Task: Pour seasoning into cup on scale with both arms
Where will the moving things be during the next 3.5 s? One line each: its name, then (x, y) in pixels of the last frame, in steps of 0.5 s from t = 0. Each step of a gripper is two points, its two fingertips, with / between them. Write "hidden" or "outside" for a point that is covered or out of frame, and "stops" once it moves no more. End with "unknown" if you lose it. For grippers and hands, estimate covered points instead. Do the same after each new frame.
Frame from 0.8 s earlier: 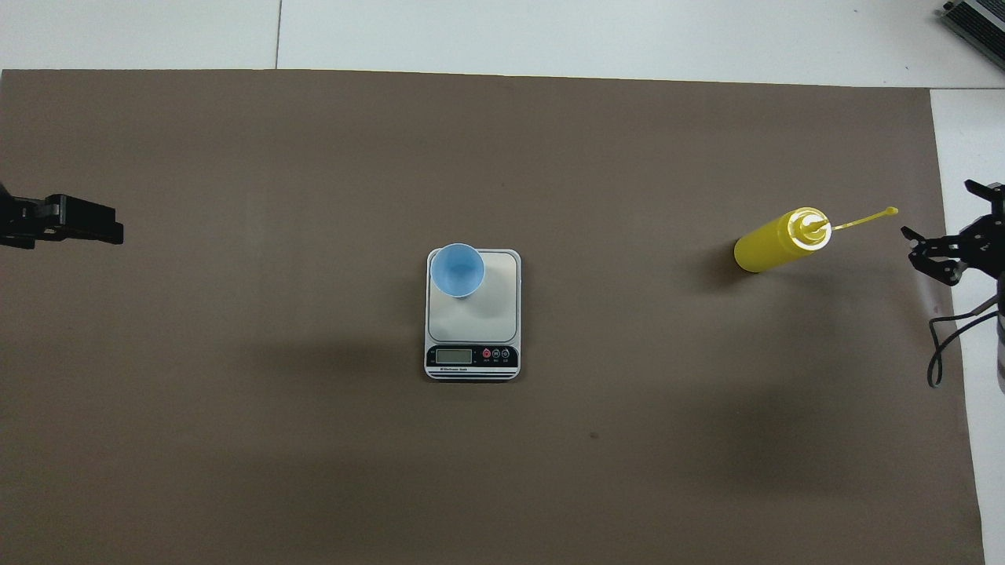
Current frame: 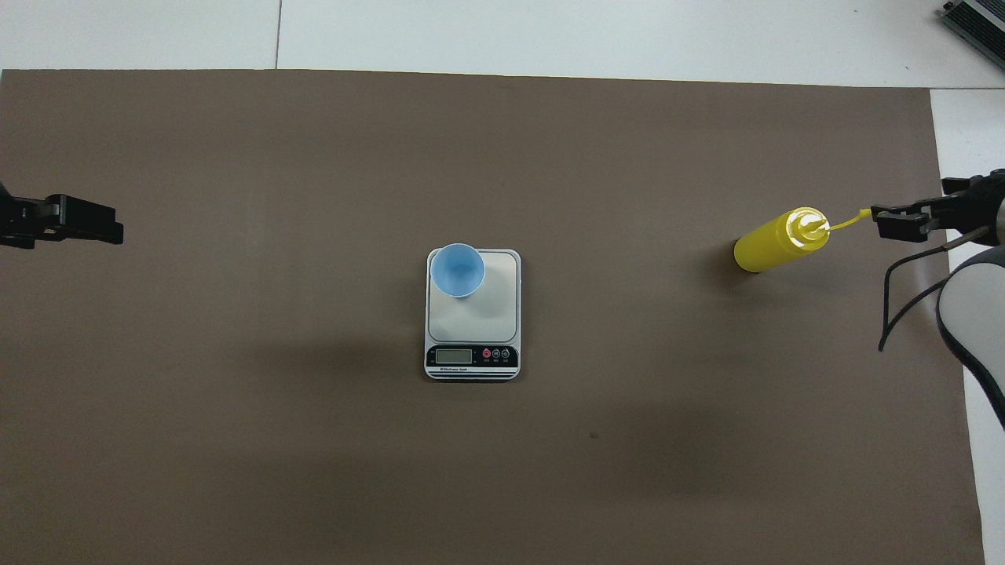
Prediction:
robot's right gripper: (946, 184)/(879, 209) (937, 204)/(860, 205) (914, 237)/(833, 222) (913, 263)/(829, 246) (927, 262)/(842, 246) (938, 257)/(853, 245) (927, 257)/(841, 247) (932, 263)/(847, 252)

